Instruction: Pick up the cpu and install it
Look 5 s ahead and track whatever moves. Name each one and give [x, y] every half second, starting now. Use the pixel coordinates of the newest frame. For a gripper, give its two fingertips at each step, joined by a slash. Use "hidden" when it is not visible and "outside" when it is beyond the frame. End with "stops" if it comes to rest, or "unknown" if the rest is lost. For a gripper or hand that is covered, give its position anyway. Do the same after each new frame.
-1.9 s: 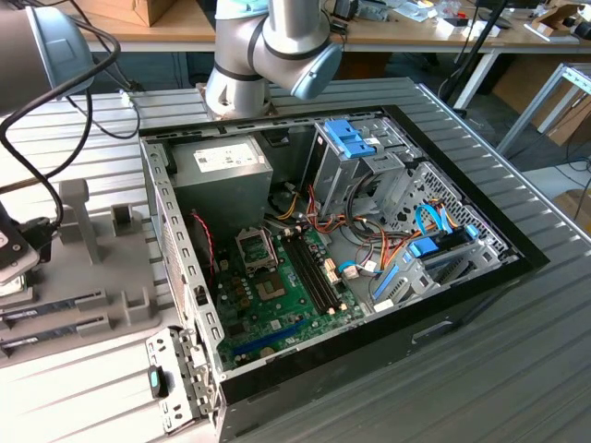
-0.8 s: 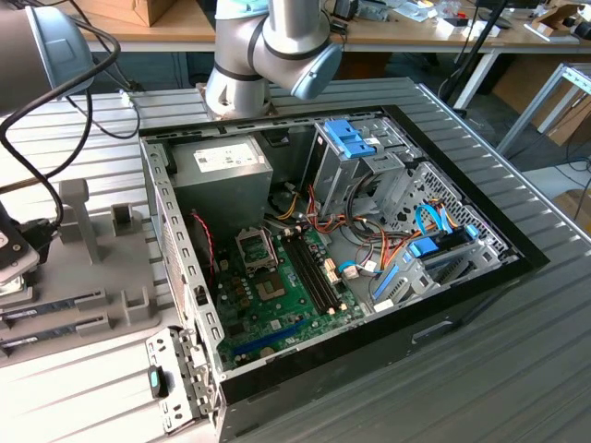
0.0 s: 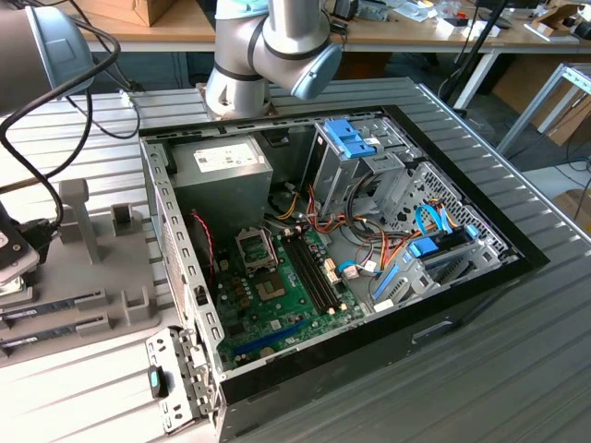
silver square CPU chip: [8, 287] [8, 285] [7, 284] [6, 282] [5, 280] [4, 277] [3, 275] [2, 273] [2, 271] stops
gripper: [28, 279]/outside [28, 279]/outside [27, 278]/outside [26, 276]/outside [24, 274]/outside [23, 272]/outside [22, 270]/outside [21, 268]/outside [19, 266]/outside stops

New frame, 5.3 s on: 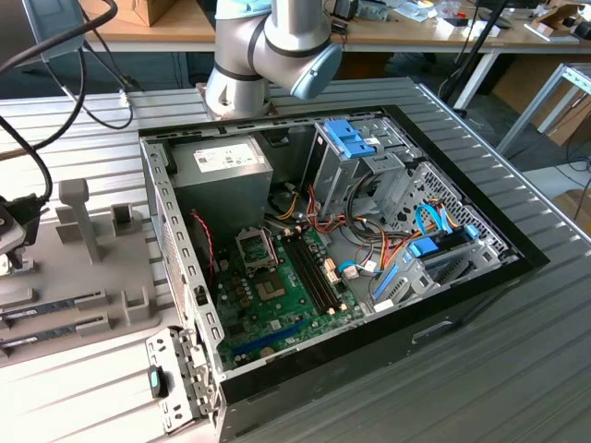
gripper: [17, 262]/outside [16, 261]/outside [15, 260]/outside [14, 258]/outside [13, 257]/outside [13, 256]/outside [12, 254]/outside [11, 253]/outside [10, 252]/outside stops

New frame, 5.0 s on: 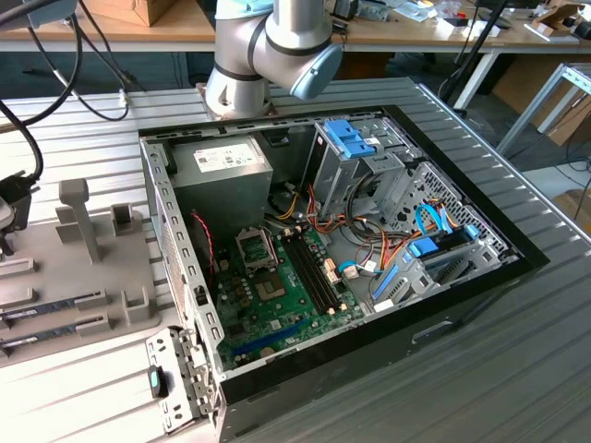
gripper: [8, 249]/outside [7, 247]/outside [5, 246]/outside [4, 244]/outside [3, 242]/outside [2, 240]/outside [0, 238]/outside outside outside outside outside

